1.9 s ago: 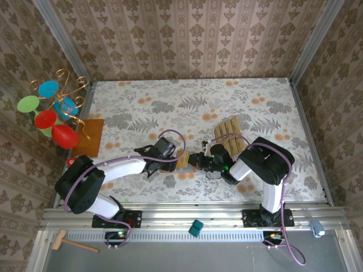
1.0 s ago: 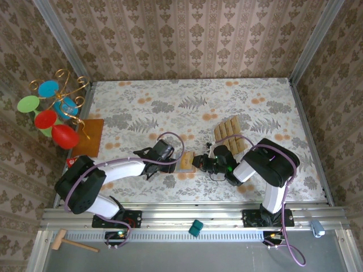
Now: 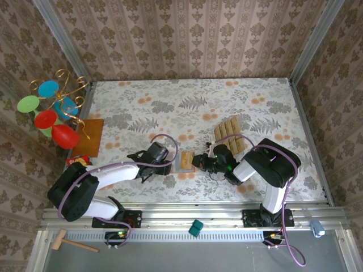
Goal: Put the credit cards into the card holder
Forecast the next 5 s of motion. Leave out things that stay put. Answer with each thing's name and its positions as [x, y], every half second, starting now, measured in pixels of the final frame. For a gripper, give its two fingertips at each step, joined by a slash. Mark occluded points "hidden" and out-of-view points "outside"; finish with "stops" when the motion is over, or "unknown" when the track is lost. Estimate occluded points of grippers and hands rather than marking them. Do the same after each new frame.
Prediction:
robot's left gripper: [151, 162]/[166, 165] [151, 163]/[166, 165] [151, 162]/[166, 165] [150, 161]/[166, 164] [150, 161]/[166, 164] [150, 162]/[165, 164] [150, 162]/[165, 164] [150, 162]/[165, 164] [149, 154]/[166, 156] [148, 154]/[164, 156] [149, 150]/[165, 152]

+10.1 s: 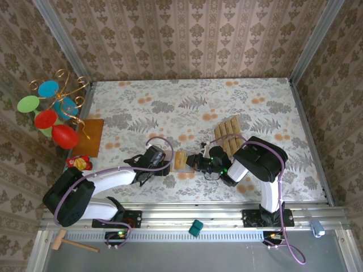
robot's left gripper: [149, 164]/[165, 165] [149, 164]/[165, 165] [149, 164]/[165, 165] [149, 164]/[165, 165] [141, 165]/[158, 165] [140, 165]/[156, 165] [140, 165]/[156, 164] [140, 165]/[156, 165] [140, 165]/[156, 165] [144, 164]/[160, 164] [147, 163]/[163, 164]

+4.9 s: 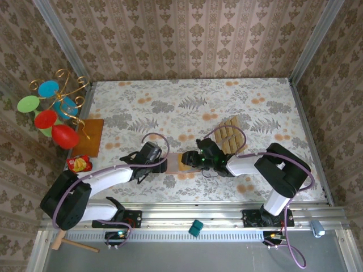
gold credit card: [183, 162] [184, 163] [184, 164] [184, 164] [184, 164] [184, 164] [183, 164] [183, 164] [180, 163] [177, 164] [173, 164]
robot's right gripper: [182, 159]/[189, 161] [181, 161]/[189, 162] [180, 163]/[190, 164] [179, 162]/[191, 162] [177, 161]/[188, 162] [187, 158]/[190, 158] [192, 161]/[193, 161] [192, 163]/[192, 163] [189, 164]/[189, 164] [185, 164]/[185, 164] [181, 165]/[182, 165]

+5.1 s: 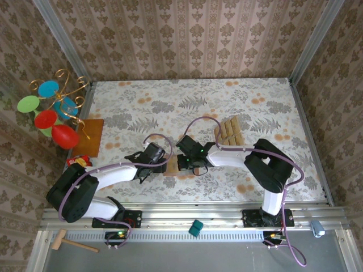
robot's left gripper: [147, 163]/[162, 164] [147, 162]/[162, 163] [143, 163]/[159, 163] [141, 165]/[156, 164] [141, 165]/[157, 164] [142, 165]/[157, 165] [142, 164]/[158, 164] [142, 164]/[158, 164] [139, 163]/[155, 162] [136, 164]/[152, 162] [134, 166]/[151, 164]

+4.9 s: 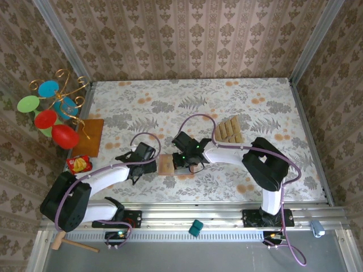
gold credit card: [167, 164] [172, 162] [174, 162] [175, 163] [175, 163] [175, 163] [175, 163] [174, 163] stops
pink card holder: [176, 165] [180, 163] [182, 163] [183, 163] [183, 163] [183, 163] [183, 163] [182, 163] stops
robot's left gripper: [134, 166]/[151, 164] [136, 166]/[152, 164] [142, 162]/[158, 161] [144, 161]/[160, 160] [149, 159]/[165, 160] stops
robot's right gripper: [176, 164]/[177, 164] [181, 165]/[182, 165] [184, 164]/[184, 164] [184, 163]/[185, 163] [185, 163]/[185, 163] [185, 163]/[185, 163] [184, 163]/[185, 163] [183, 161]/[183, 161] [182, 162]/[183, 162] [181, 162]/[182, 162] [179, 162]/[179, 161]

